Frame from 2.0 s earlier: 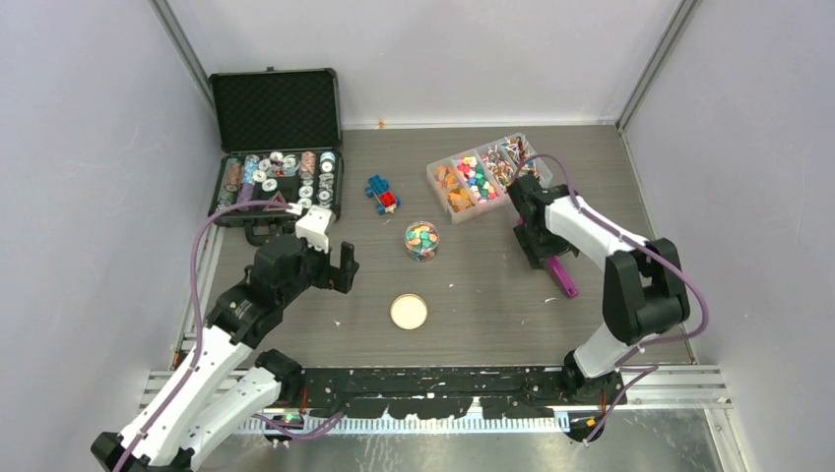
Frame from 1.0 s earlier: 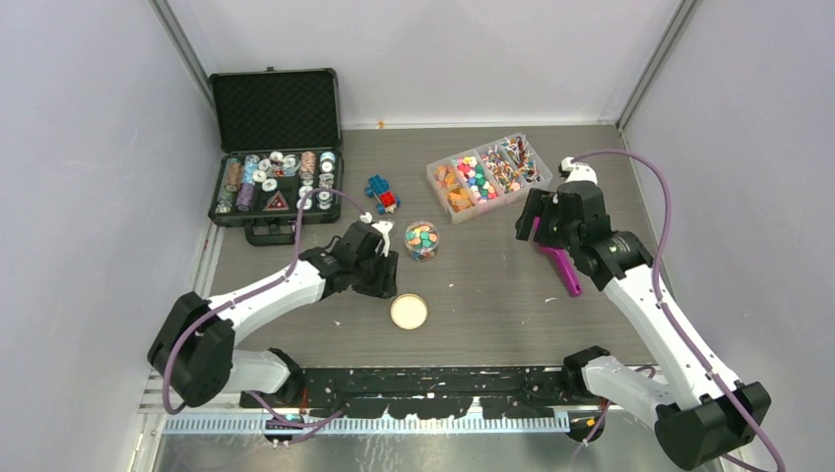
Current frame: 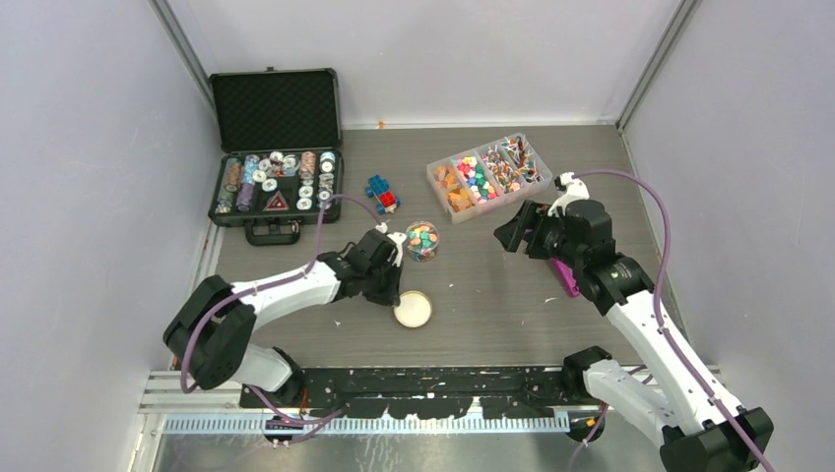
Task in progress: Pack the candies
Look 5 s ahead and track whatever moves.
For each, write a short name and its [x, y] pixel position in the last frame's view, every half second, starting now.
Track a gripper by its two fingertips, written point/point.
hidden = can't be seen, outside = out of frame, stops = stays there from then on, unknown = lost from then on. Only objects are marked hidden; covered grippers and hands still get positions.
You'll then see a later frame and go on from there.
round gold jar lid: [412, 309] [436, 279] [448, 255] [448, 245] [446, 245] [444, 247] [447, 253] [445, 252] stops
robot's left gripper: [397, 301]/[398, 301] [420, 278]/[420, 278] [440, 258]/[440, 258] [441, 250]/[442, 250] [441, 248]/[441, 248] [442, 254]/[442, 254] [441, 259]/[442, 259] [440, 260]/[440, 260] stops
robot's right gripper: [497, 232]/[523, 235] [475, 238]/[495, 220] [457, 246]/[470, 211] [452, 263]/[462, 223] [437, 266]/[447, 227] [439, 269]/[449, 229] [441, 274]/[452, 233] [439, 276]/[448, 236] [441, 265]/[454, 229] [440, 268]/[454, 225] [433, 269]/[444, 225]

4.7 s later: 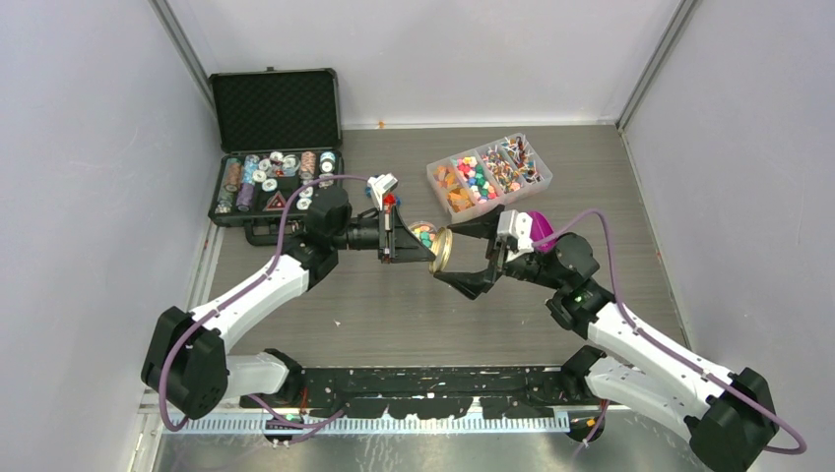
round gold jar lid: [441, 249] [438, 250] [442, 236] [437, 234] [431, 232] [426, 232] stops
robot's left gripper: [434, 257]/[434, 257] [434, 258]/[434, 258] [427, 253]/[431, 248] [349, 233]/[377, 230] [323, 259]/[358, 268] [317, 258]/[354, 271] stops
robot's right gripper: [436, 269]/[448, 226] [432, 270]/[443, 226] [433, 254]/[448, 218] [443, 196]/[475, 186] [420, 219]/[452, 214] [411, 234]/[443, 227] [409, 241]/[440, 231] [410, 241]/[443, 230] [406, 241]/[439, 229] [406, 237]/[440, 225] [405, 226]/[440, 215]

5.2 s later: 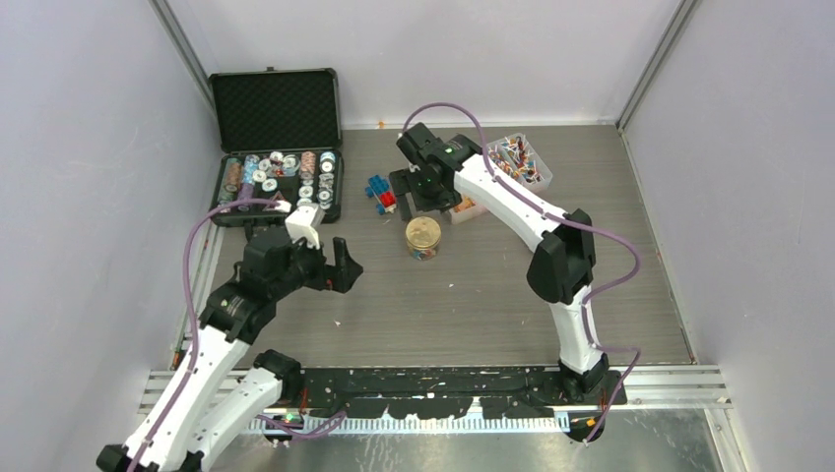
robot's left gripper: [328, 259]/[362, 267] [373, 243]/[394, 238] [394, 240]/[408, 236] [404, 234]/[410, 233] [404, 238]/[409, 237] [404, 240]/[408, 239] [409, 254]/[416, 251] [410, 252]/[416, 250] [386, 225]/[411, 217] [355, 201]/[385, 207] [329, 226]/[362, 235]
robot's right gripper: [409, 220]/[442, 210] [433, 218]/[444, 217] [434, 226]/[439, 225] [434, 226]/[437, 226] [434, 227]/[437, 227] [433, 228]/[436, 228] [432, 230]/[435, 230] [436, 230]/[439, 230] [461, 204]/[482, 207] [512, 197]/[540, 200] [529, 223]/[556, 225]

